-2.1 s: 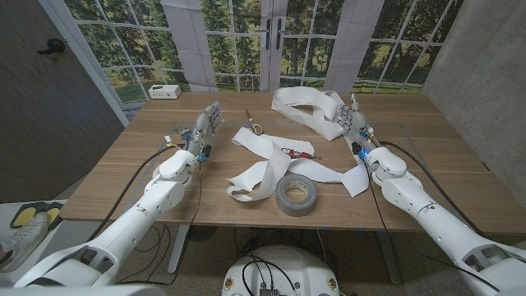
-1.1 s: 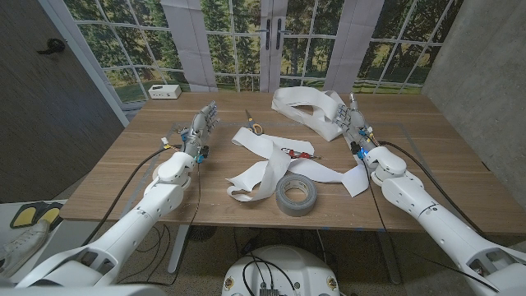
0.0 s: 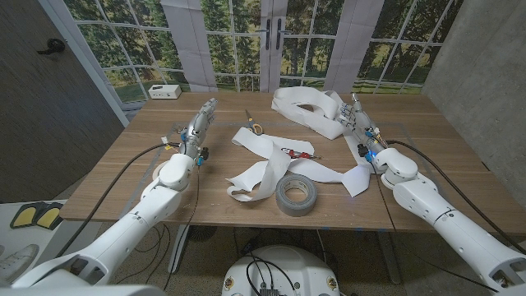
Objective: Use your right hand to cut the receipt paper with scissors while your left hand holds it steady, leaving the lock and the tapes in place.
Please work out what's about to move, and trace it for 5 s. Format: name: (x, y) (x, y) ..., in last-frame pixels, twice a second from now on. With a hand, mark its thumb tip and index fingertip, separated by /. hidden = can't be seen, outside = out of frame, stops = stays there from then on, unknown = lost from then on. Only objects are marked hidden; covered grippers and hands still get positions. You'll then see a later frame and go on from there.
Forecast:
left robot hand: (215, 100)/(215, 99) (221, 100)/(218, 96) (224, 99)/(218, 95) (227, 99)/(220, 93) (228, 98)/(221, 90) (228, 98)/(222, 88) (228, 98)/(222, 86) (228, 98)/(224, 84) (228, 98)/(226, 83) (230, 100)/(229, 83) (232, 101)/(232, 82)

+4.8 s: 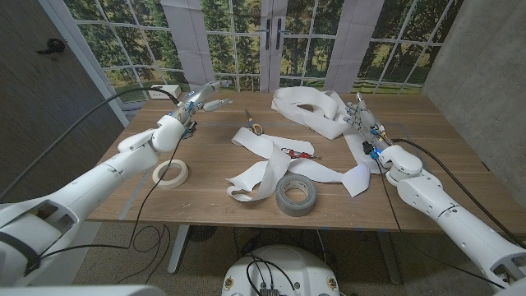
left robot hand: (232, 101)/(231, 82) (233, 101)/(233, 81) (236, 102)/(235, 83) (237, 103)/(237, 83) (239, 104)/(240, 83) (238, 104)/(242, 84) (236, 104)/(245, 86) (235, 108)/(248, 90) (235, 110)/(250, 95) (235, 113)/(252, 97) (237, 112)/(255, 98)

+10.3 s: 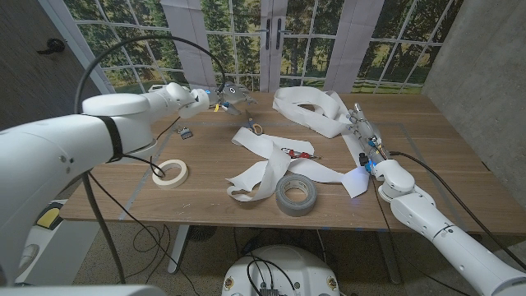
left robot hand: (241, 113)/(256, 102) (242, 115)/(257, 104) (242, 117)/(258, 106) (243, 117)/(259, 106) (244, 117)/(259, 105) (246, 118)/(262, 106) (248, 118)/(264, 107) (249, 120)/(265, 109) (246, 120)/(261, 109) (245, 122)/(261, 111) (245, 123)/(260, 113)

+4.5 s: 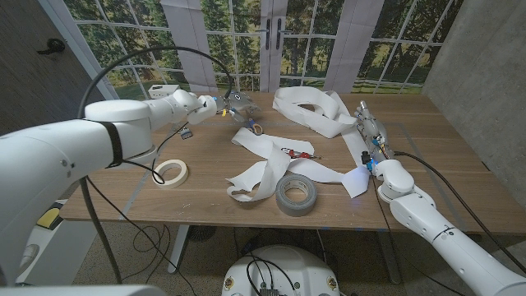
left robot hand: (245, 122)/(261, 111) (245, 123)/(260, 113) (246, 125)/(260, 116) (246, 126)/(259, 118) (245, 126)/(258, 119) (246, 127)/(260, 121) (246, 128)/(262, 122) stops

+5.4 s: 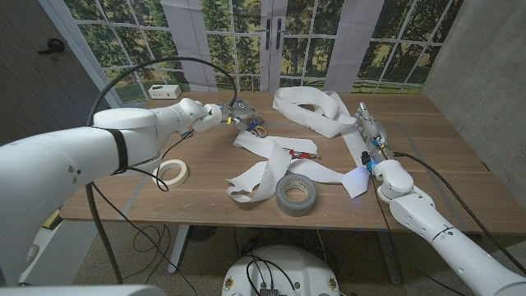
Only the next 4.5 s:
robot's left hand: (250, 124) (250, 125) (249, 126) (248, 127) (247, 129) (246, 130) (243, 131) stops

